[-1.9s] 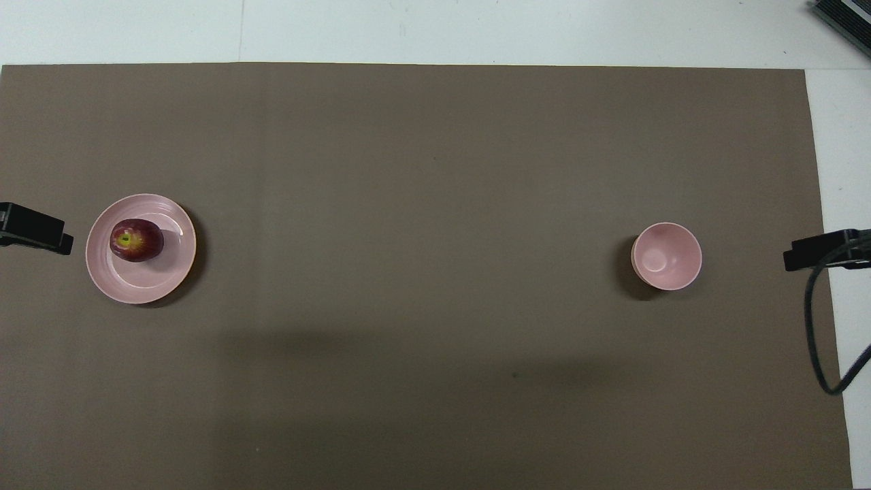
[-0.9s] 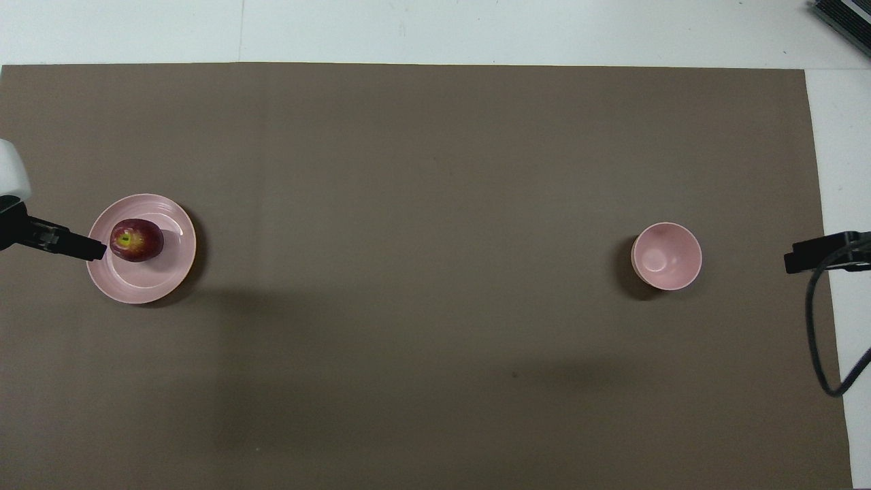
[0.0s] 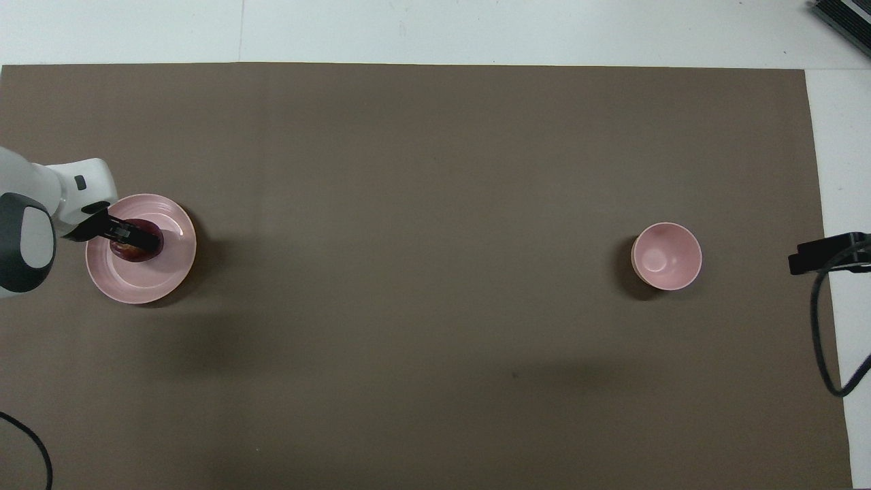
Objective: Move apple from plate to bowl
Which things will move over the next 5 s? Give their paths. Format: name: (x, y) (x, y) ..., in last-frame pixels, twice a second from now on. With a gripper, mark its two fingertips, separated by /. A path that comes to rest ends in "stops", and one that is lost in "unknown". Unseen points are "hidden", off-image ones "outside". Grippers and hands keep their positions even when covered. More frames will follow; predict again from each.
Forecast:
dark red apple: (136, 240) (131, 237) (140, 223) (217, 223) (334, 243) (392, 260) (402, 242) (410, 226) (417, 216) (430, 209) (445, 224)
robot's left gripper: (151, 241)/(106, 224) (159, 248)/(126, 236) (143, 228)/(106, 219) (237, 217)/(198, 218) (362, 239)/(324, 247) (415, 254)/(377, 264) (436, 235)/(403, 255) (431, 203)/(411, 238) (428, 191)/(422, 237) (448, 184)/(448, 235) (455, 197)/(455, 248)
robot's right gripper: outside/(798, 264) outside/(797, 265) outside/(794, 266) (831, 267)/(752, 271) (721, 283)/(656, 265) (623, 279)/(574, 260) (590, 270)/(555, 258) (548, 267)/(525, 246) (502, 255)/(480, 232) (488, 248)/(471, 222) (483, 238)/(472, 202)

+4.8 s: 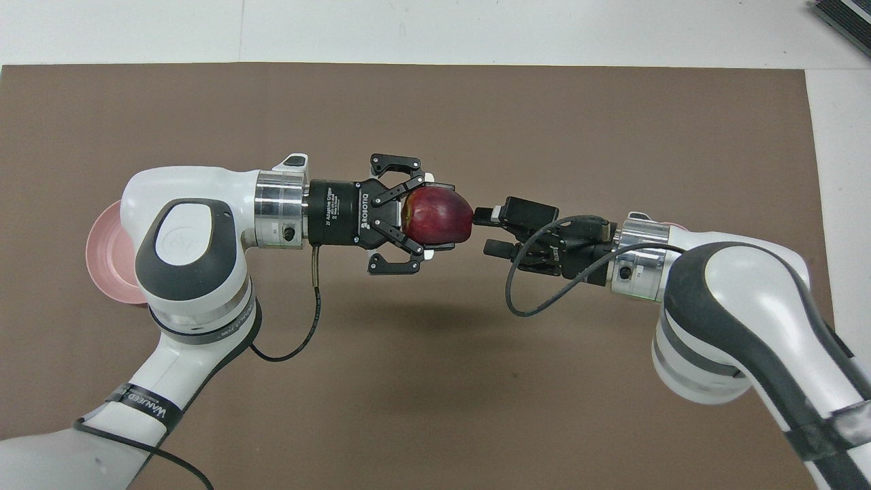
dark red apple: (438, 216) (452, 233) (466, 235) (467, 235) (467, 235) (467, 235) (474, 237) (521, 247) (615, 244) (683, 240) (672, 240)
robot's left gripper: (453, 190)/(453, 242) (467, 207)/(466, 259) (483, 208)/(485, 260) (484, 208)/(486, 260) (484, 207)/(487, 259) (484, 205)/(487, 260) (452, 191)/(452, 261) (395, 208)/(379, 267) (288, 169)/(261, 221) (181, 166)/(125, 200) (109, 212)/(36, 221)
robot's right gripper: (484, 245)/(471, 215) (480, 236)/(468, 200) (467, 238)/(452, 203) (466, 242)/(453, 203) (468, 242)/(453, 205) (467, 240)/(454, 207) (467, 239)/(455, 206) (524, 247)/(498, 227) (642, 238)/(605, 231) (702, 229)/(661, 226) (691, 229)/(652, 227)

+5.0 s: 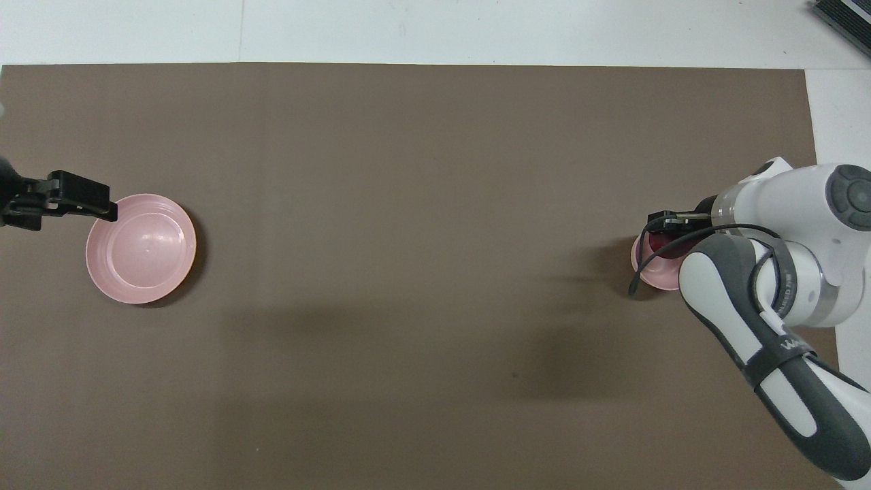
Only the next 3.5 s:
dark red apple: (672, 240) (663, 252) stops
robot's left gripper: (111, 211)/(39, 220) (113, 219)/(39, 223) (107, 222)/(32, 226) (97, 237)/(18, 240) (71, 236)/outside (67, 236)/outside (65, 236)/outside (50, 236)/outside
robot's right gripper: (691, 229)/(652, 227) (687, 235)/(645, 231) (703, 231)/(653, 225) (792, 225)/(726, 221) outside/(808, 246) outside/(808, 257) outside/(819, 253) outside/(812, 242)

